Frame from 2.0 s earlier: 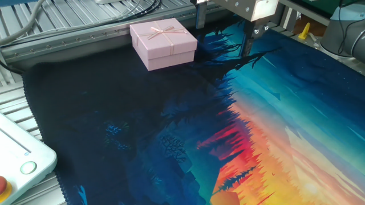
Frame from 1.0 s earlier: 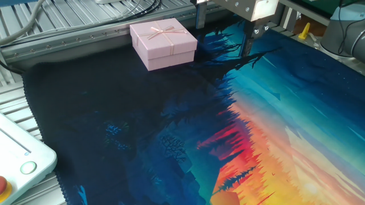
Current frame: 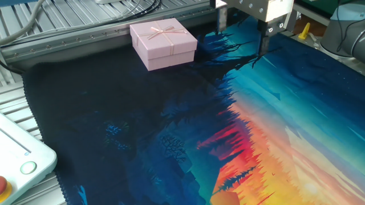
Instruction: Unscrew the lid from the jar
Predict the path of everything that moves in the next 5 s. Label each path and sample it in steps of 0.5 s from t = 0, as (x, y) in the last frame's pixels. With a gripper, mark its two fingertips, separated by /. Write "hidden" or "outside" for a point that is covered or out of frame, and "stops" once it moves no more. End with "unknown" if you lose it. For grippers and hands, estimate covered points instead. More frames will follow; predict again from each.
robot gripper with black fingers: (222, 30)/(262, 55) (227, 32)/(260, 52) (231, 36)/(253, 49) (235, 41)/(243, 45) (233, 41)/(238, 44) (228, 41)/(234, 43) (225, 41)/(230, 43) (224, 40)/(229, 43) (222, 40)/(228, 43) stops

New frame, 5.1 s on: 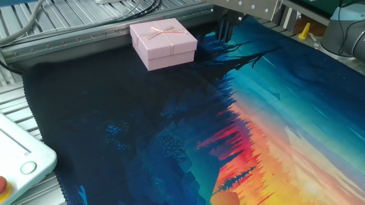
robot gripper with black fingers: (220, 40)/(225, 42) (220, 40)/(226, 42) (220, 40)/(226, 41) (219, 39)/(227, 41) (223, 40)/(230, 42) (228, 43)/(235, 45) (231, 49)/(237, 51) (232, 57)/(238, 59) (233, 63)/(238, 65) (235, 65)/(240, 68) (236, 67)/(242, 70)

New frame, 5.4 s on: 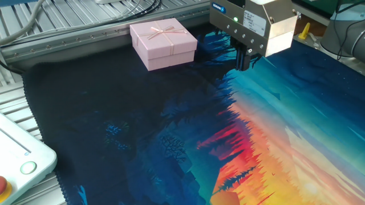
robot gripper with black fingers: (238, 69)/(244, 71) (242, 69)/(248, 71) (239, 68)/(244, 69) (232, 67)/(237, 69) (236, 59)/(241, 61) (240, 51)/(246, 53) (245, 50)/(250, 52) (244, 55)/(250, 58) (237, 76)/(243, 79) (227, 100)/(234, 103) (219, 115)/(225, 119)

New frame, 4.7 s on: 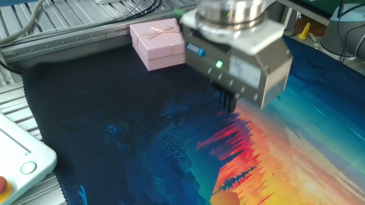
robot gripper with black fingers: (224, 109)/(230, 113) (213, 121)/(220, 125) (203, 131)/(210, 135) (195, 135)/(202, 139) (187, 136)/(195, 140) (178, 142)/(186, 146) (170, 163)/(179, 168) (160, 178)/(170, 183) (147, 187)/(158, 191) (141, 198)/(151, 200) (144, 204)/(155, 204)

